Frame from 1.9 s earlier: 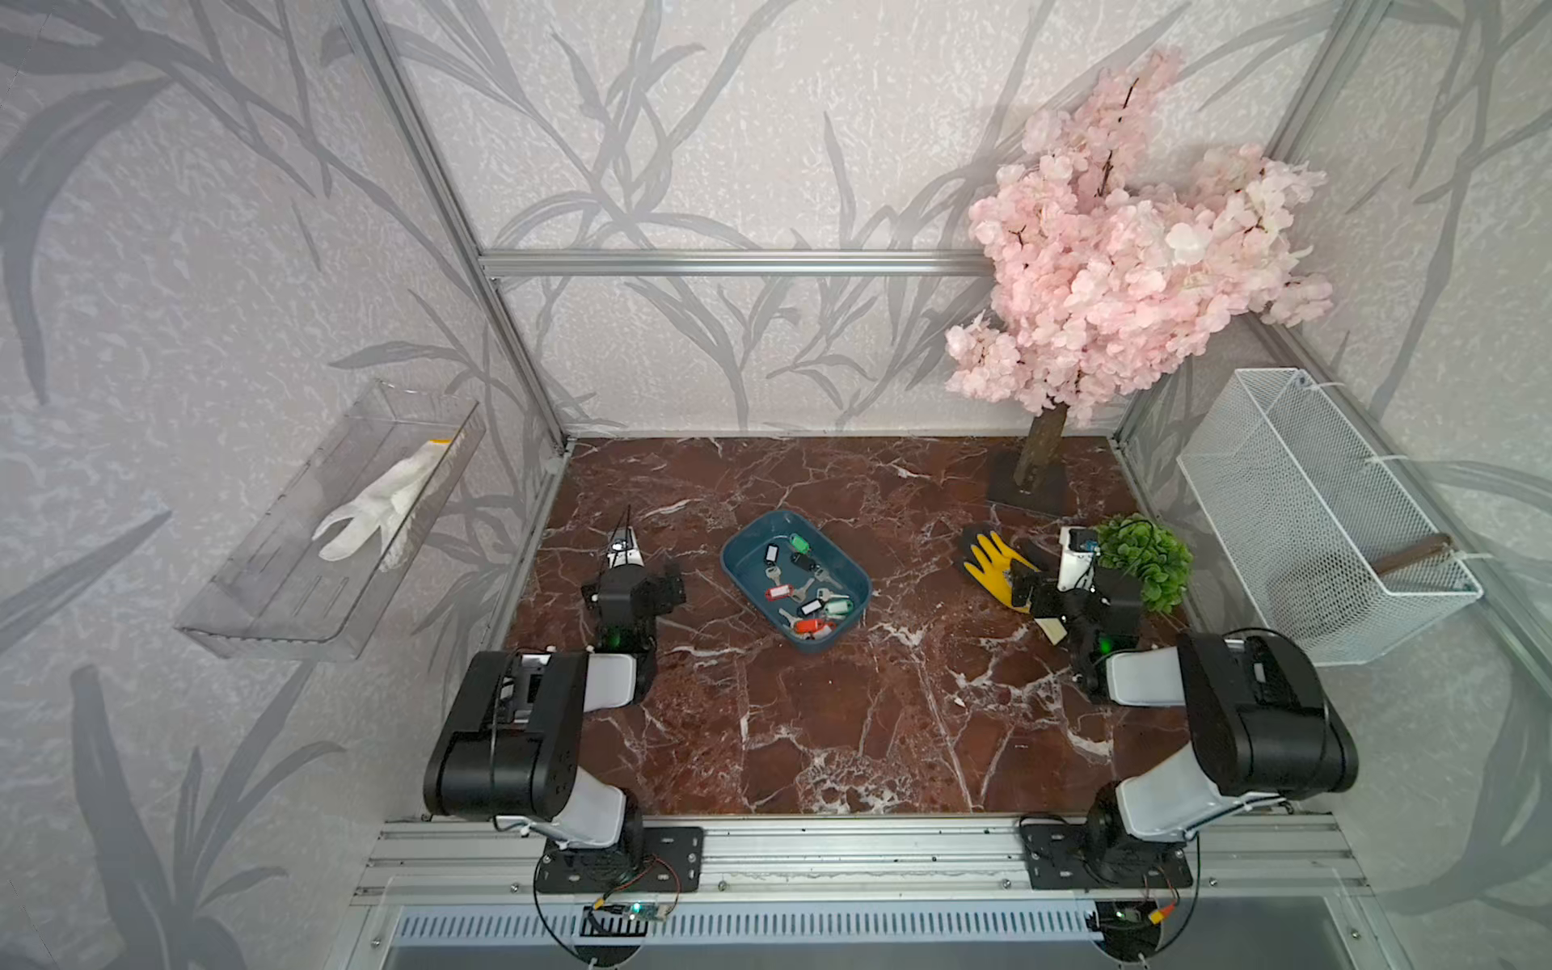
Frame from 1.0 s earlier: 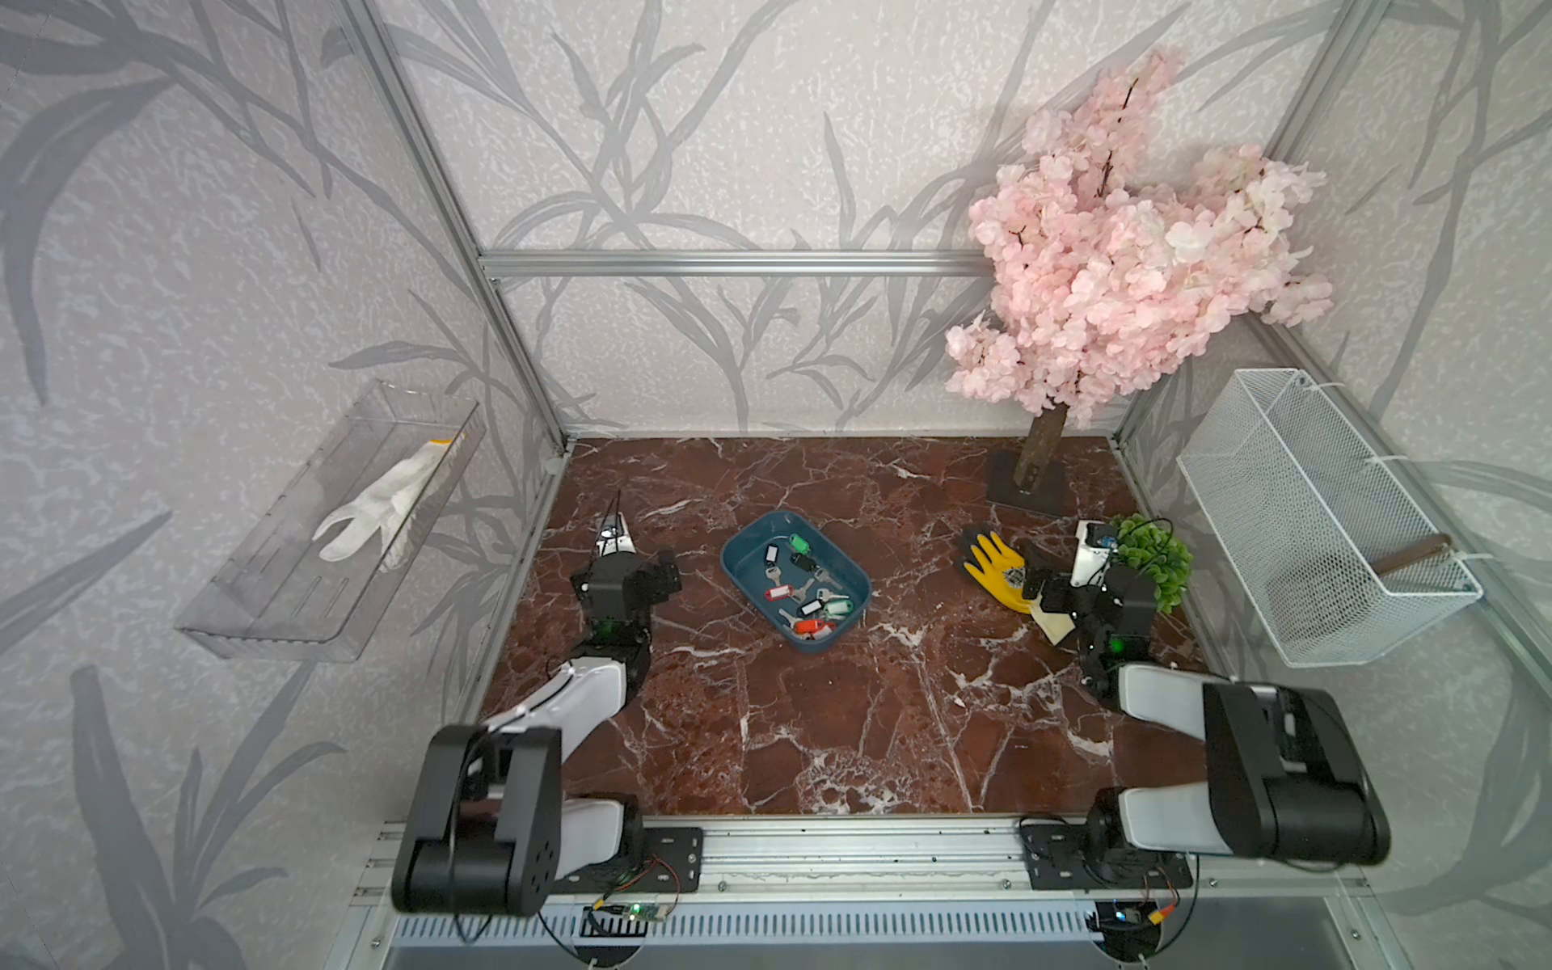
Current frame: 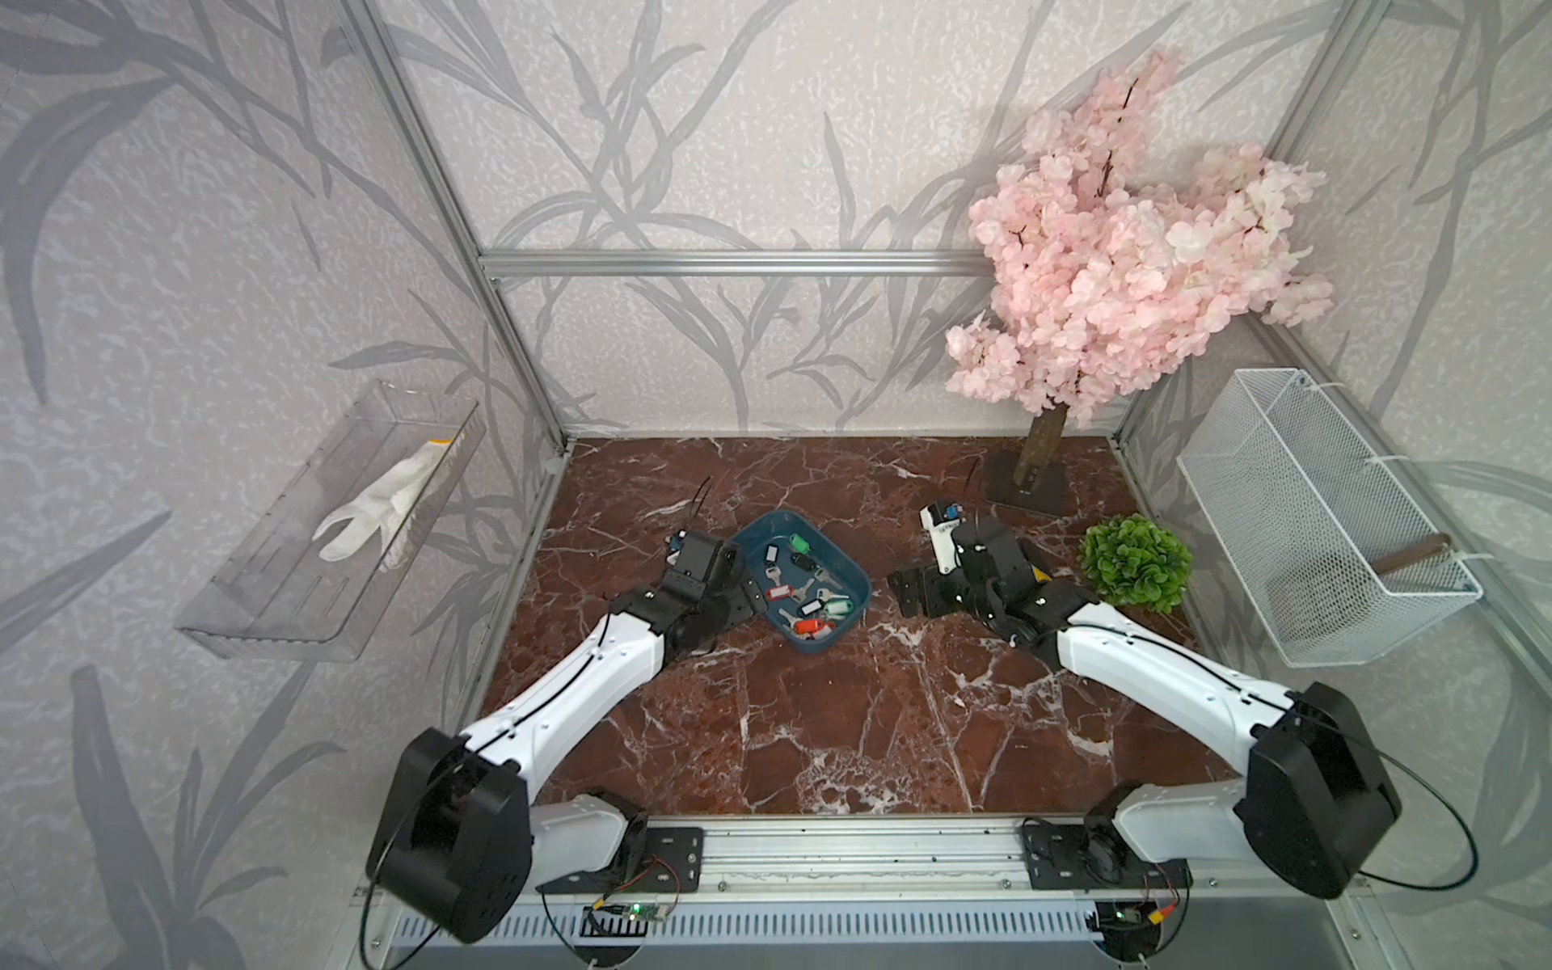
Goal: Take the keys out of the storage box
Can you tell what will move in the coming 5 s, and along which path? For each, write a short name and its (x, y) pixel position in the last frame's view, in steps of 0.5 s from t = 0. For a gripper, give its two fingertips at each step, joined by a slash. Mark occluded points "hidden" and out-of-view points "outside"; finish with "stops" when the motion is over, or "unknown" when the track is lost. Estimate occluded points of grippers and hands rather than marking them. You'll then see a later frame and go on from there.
teal storage box: (795, 580) (795, 580) (795, 580) (792, 589) (773, 602) (761, 609) stops
key with light red tag: (781, 592) (781, 592) (781, 592) (775, 598) (758, 607) (744, 611) (744, 611) hidden hidden hidden hidden
key with black tag: (808, 567) (808, 567) (808, 567) (808, 578) (797, 592) (786, 601) stops
key with green tag: (798, 546) (798, 546) (798, 546) (804, 557) (800, 568) stops
key with bright red tag: (808, 626) (808, 626) (808, 626) (789, 637) (758, 648) (740, 652) stops
key with black and white tag: (812, 606) (812, 606) (812, 606) (800, 617) (775, 631) (759, 638) stops
key with pale green tag: (837, 606) (837, 606) (837, 606) (823, 625) (797, 643) (778, 652) stops
robot's left gripper: (707, 621)/(756, 594) (728, 605)/(763, 587) (733, 600)/(756, 590) (735, 592)/(741, 590) (716, 594)/(718, 593) (698, 585)/(721, 582) (720, 590)/(755, 584) (737, 620)/(764, 615) (742, 618)/(764, 614) stops

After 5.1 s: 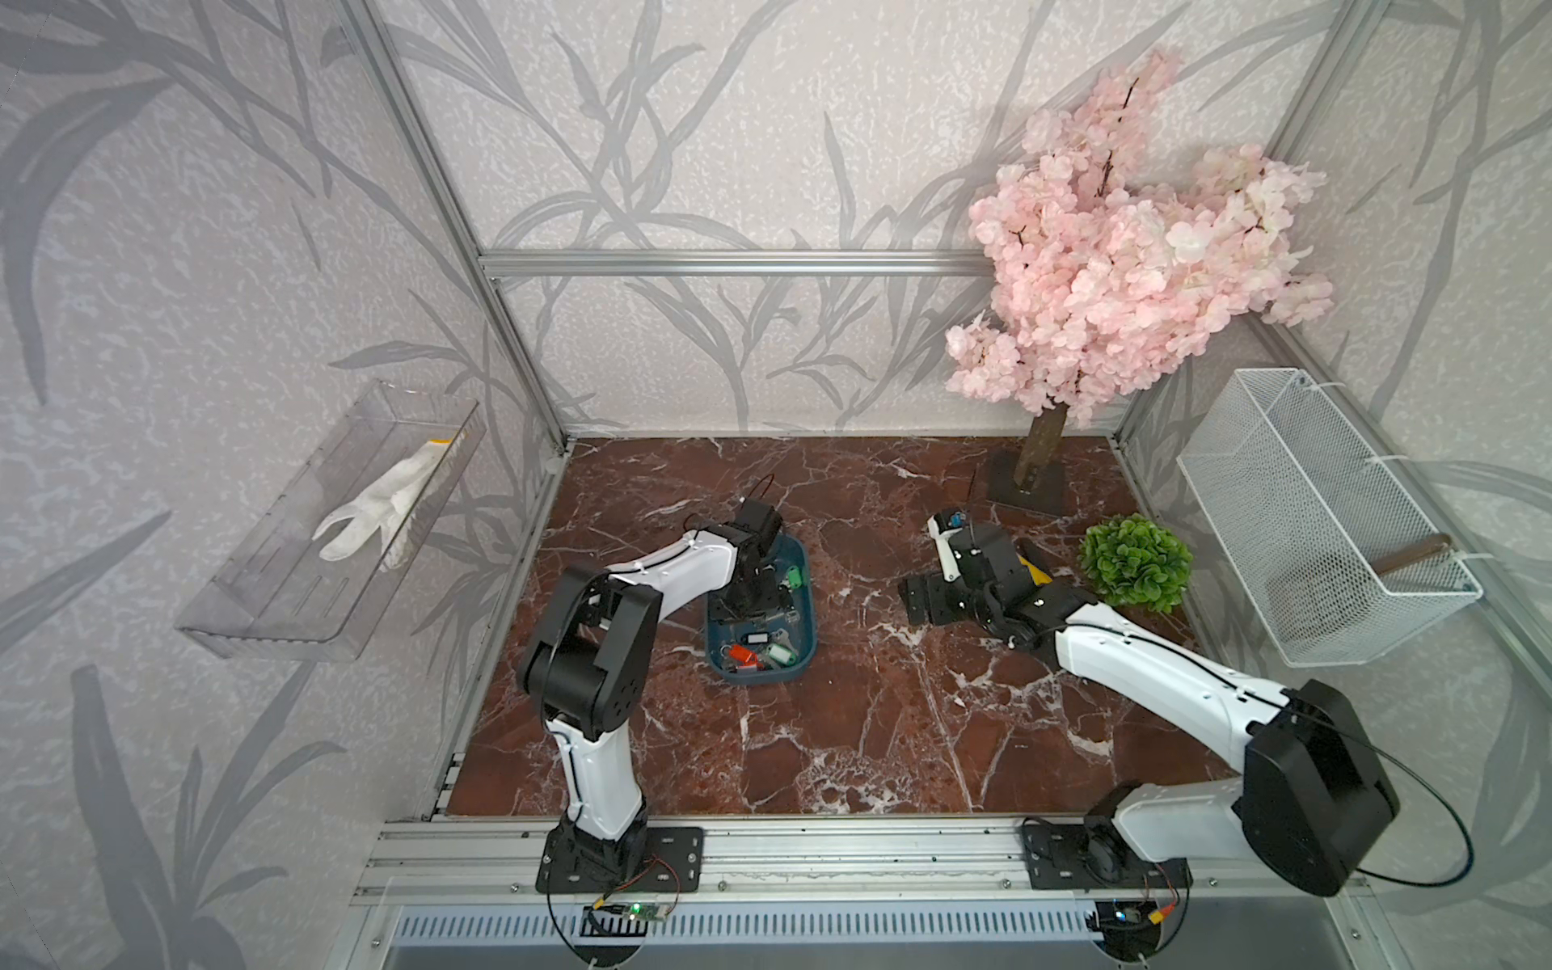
robot's left gripper: (751, 617)/(756, 616) (754, 600)/(754, 600) (805, 529)/(805, 529) (838, 541)/(838, 541) (837, 531)/(849, 532) (795, 525)/(823, 527) (728, 577)/(759, 574) (747, 576)/(768, 574) stops
robot's right gripper: (898, 589)/(953, 578) (901, 586)/(955, 574) (913, 569)/(970, 559) (925, 578)/(983, 568) (927, 581)/(984, 573) (921, 583)/(978, 575) stops

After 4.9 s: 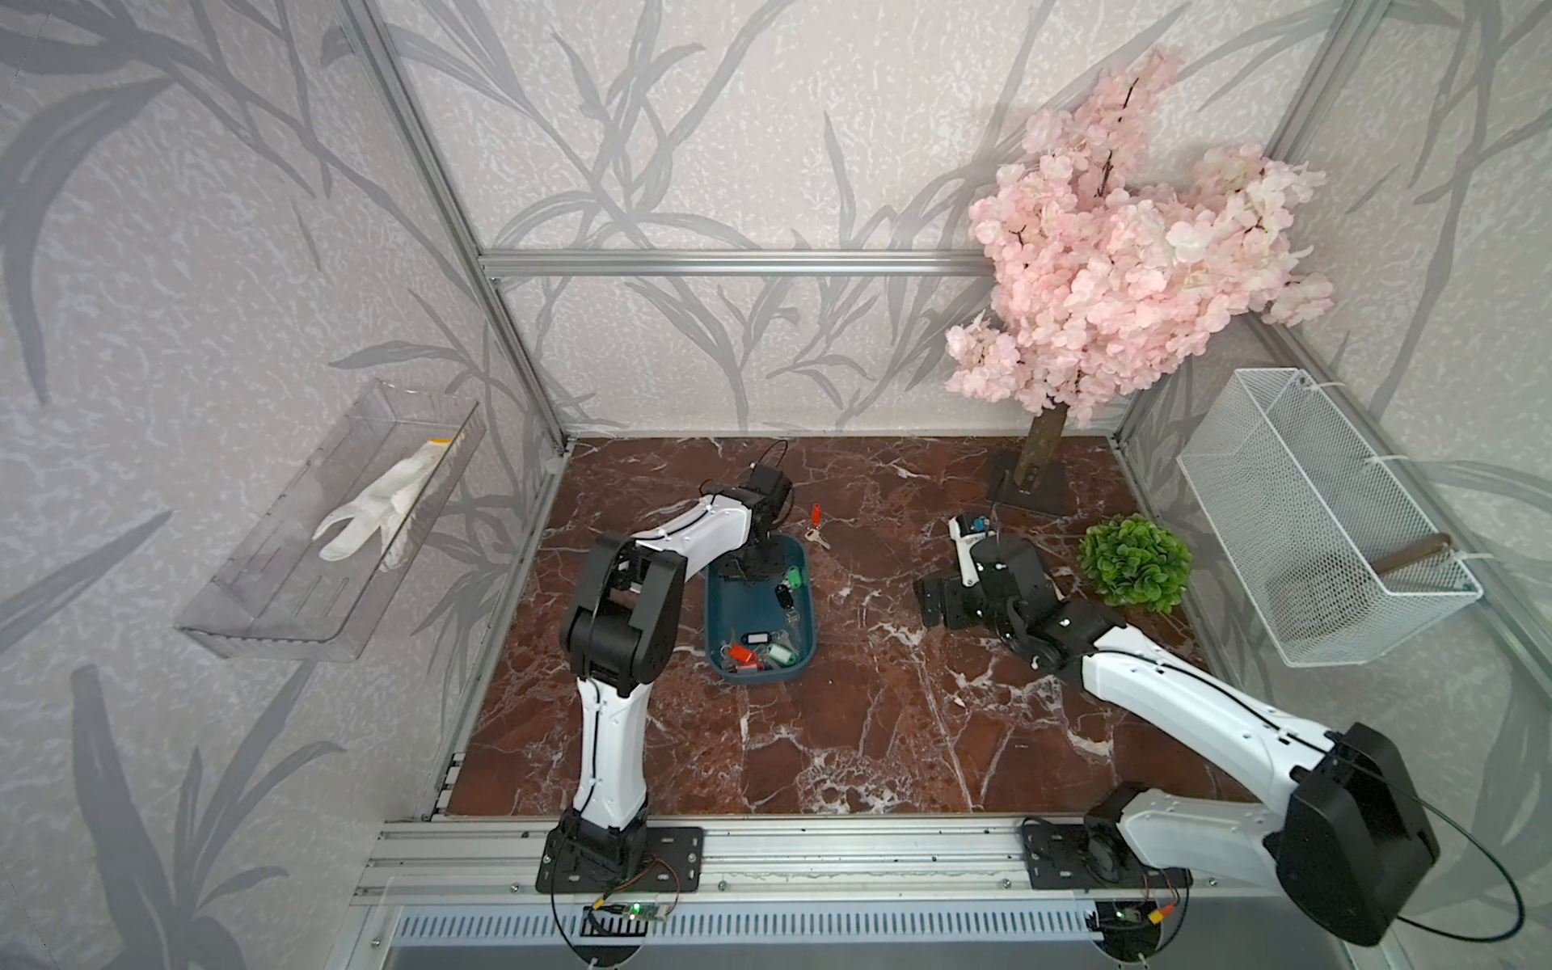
robot's left gripper: (757, 577)/(760, 577) (753, 576)/(753, 576) (779, 543)/(779, 543) (833, 547)/(833, 547) (830, 562)/(830, 562) (824, 566)/(831, 568) (805, 562)/(823, 563) (720, 582)/(750, 574) (684, 628)/(721, 611) (692, 641)/(721, 624) (689, 649)/(717, 633)
robot's right gripper: (915, 585)/(971, 576) (916, 584)/(972, 575) (923, 577)/(980, 569) (928, 575)/(987, 568) (928, 576)/(987, 568) (928, 576)/(986, 569) (913, 580)/(969, 570) (853, 577)/(902, 558) (793, 603)/(829, 577) (775, 611)/(803, 586) (770, 620)/(792, 598)

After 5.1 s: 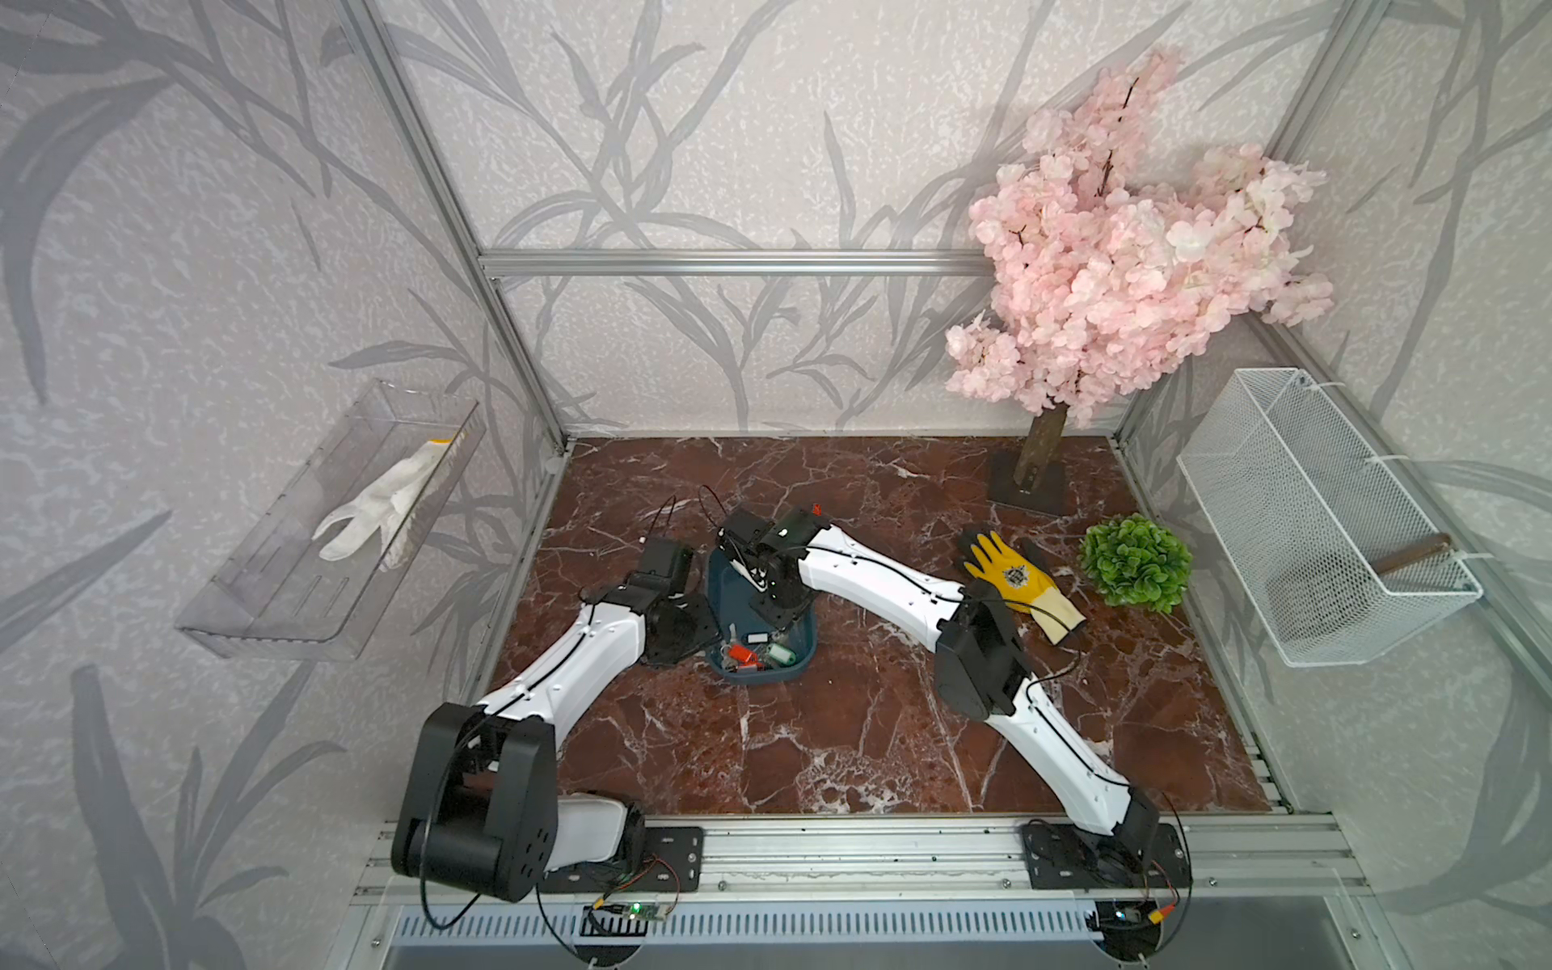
robot's right gripper: (773, 620)/(792, 599) (773, 622)/(788, 605) (770, 629)/(781, 618) (760, 634)/(770, 625) (778, 609)/(785, 601) (783, 610)/(788, 604) (768, 622)/(774, 616) (757, 621)/(775, 604) (759, 621)/(779, 605) (760, 623)/(773, 612) (761, 608)/(762, 607)

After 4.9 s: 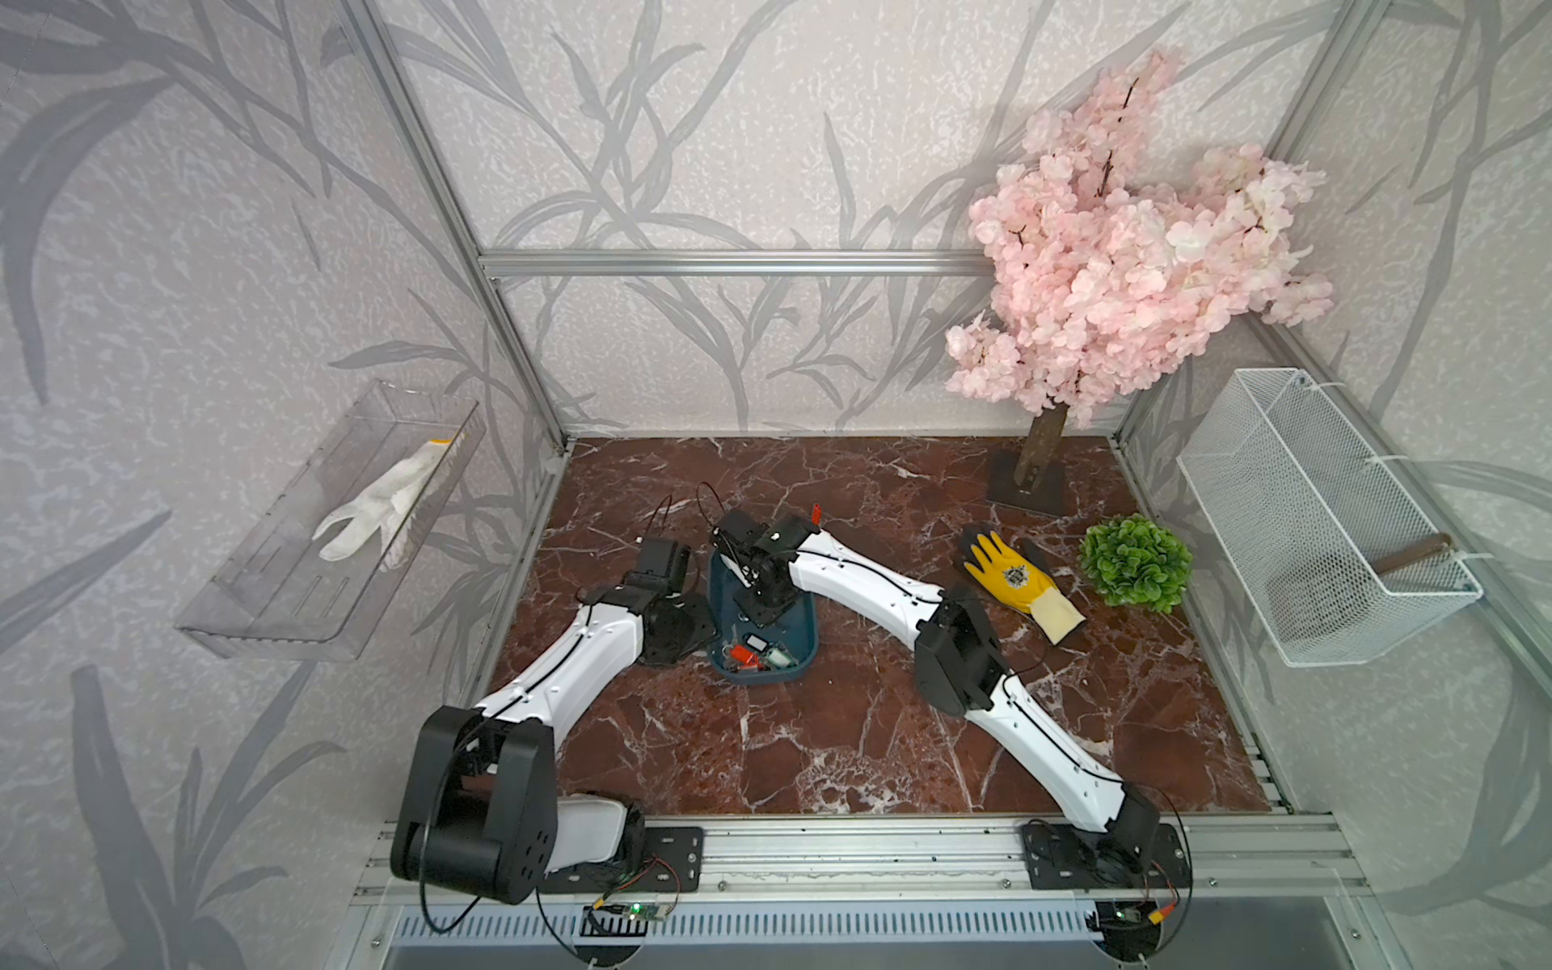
robot's left gripper: (684, 648)/(714, 630) (684, 646)/(714, 628) (679, 643)/(714, 623) (661, 628)/(704, 599) (656, 623)/(699, 594) (658, 623)/(701, 594) (670, 630)/(710, 602) (682, 633)/(720, 607) (682, 645)/(719, 617) (696, 641)/(717, 626) (709, 639)/(714, 636)
robot's right gripper: (761, 610)/(762, 609) (762, 605)/(762, 605) (768, 587)/(768, 586) (840, 578)/(840, 578) (846, 616)/(846, 616) (838, 619)/(838, 619) (832, 614)/(848, 607) (780, 570)/(795, 557) (779, 587)/(790, 570) stops

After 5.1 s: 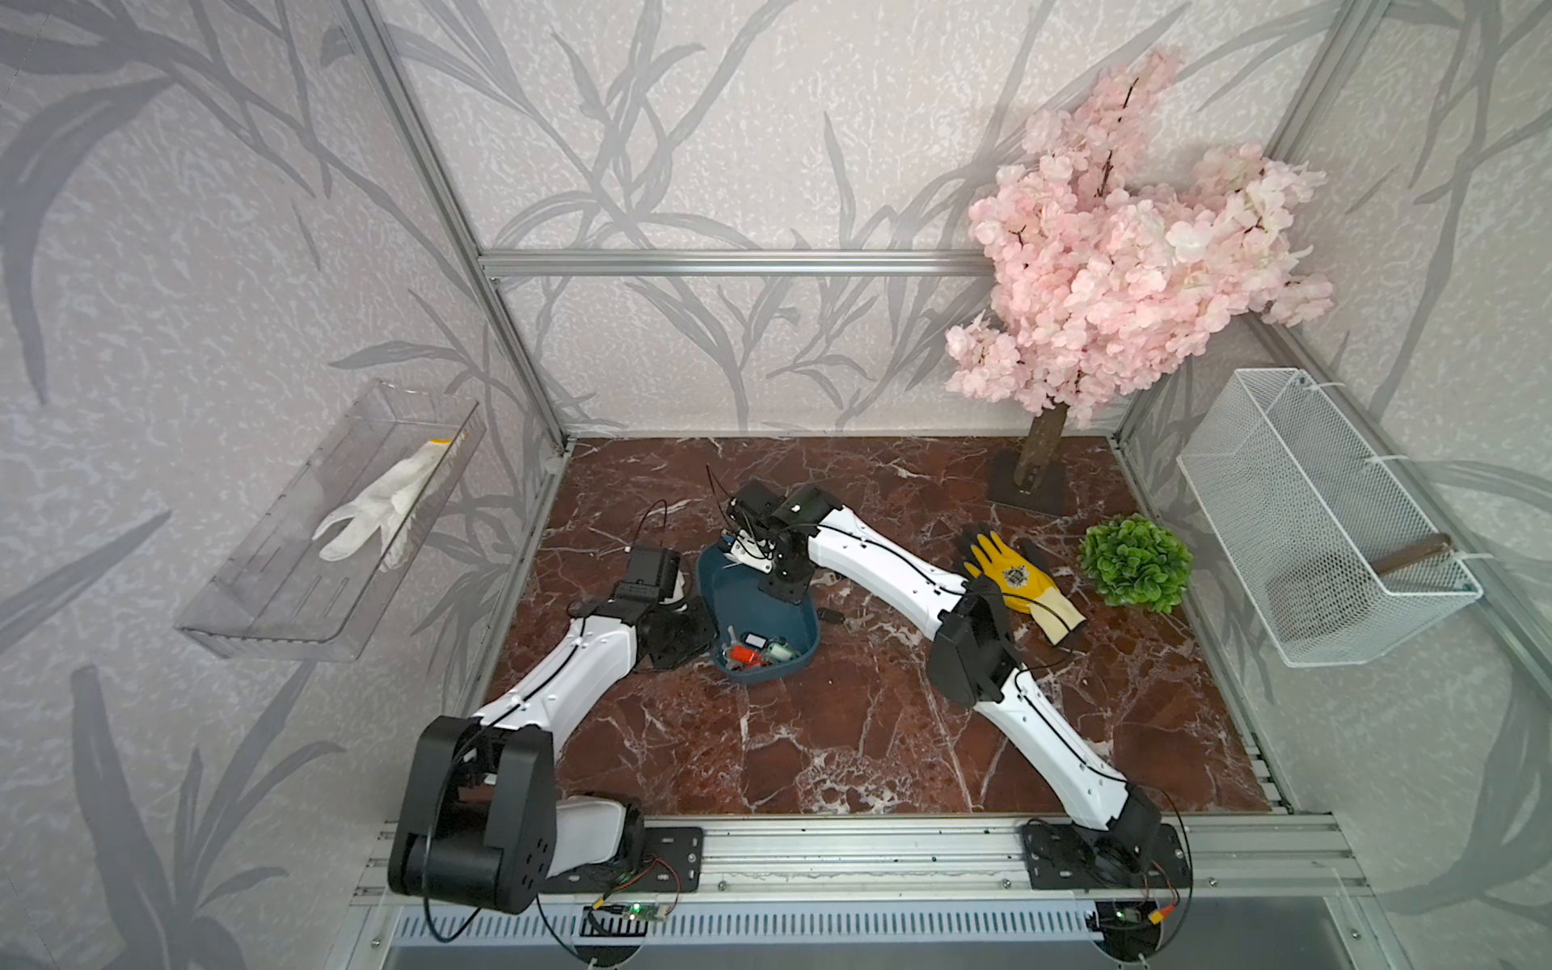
robot's left gripper: (711, 640)/(714, 638) (711, 653)/(713, 651) (712, 661)/(714, 660) (712, 662)/(715, 660) (712, 662)/(714, 661) (710, 661)/(713, 660) (710, 660)/(712, 659) (697, 664)/(704, 660) (667, 662)/(698, 644) (652, 635)/(692, 610) (651, 642)/(692, 616)
robot's right gripper: (780, 591)/(788, 574) (774, 599)/(783, 579) (770, 611)/(778, 588) (768, 611)/(775, 589) (767, 606)/(772, 589) (767, 602)/(771, 591) (771, 594)/(771, 594) (762, 585)/(762, 585) (821, 596)/(821, 596) (864, 688)/(864, 688) (840, 699)/(844, 695)

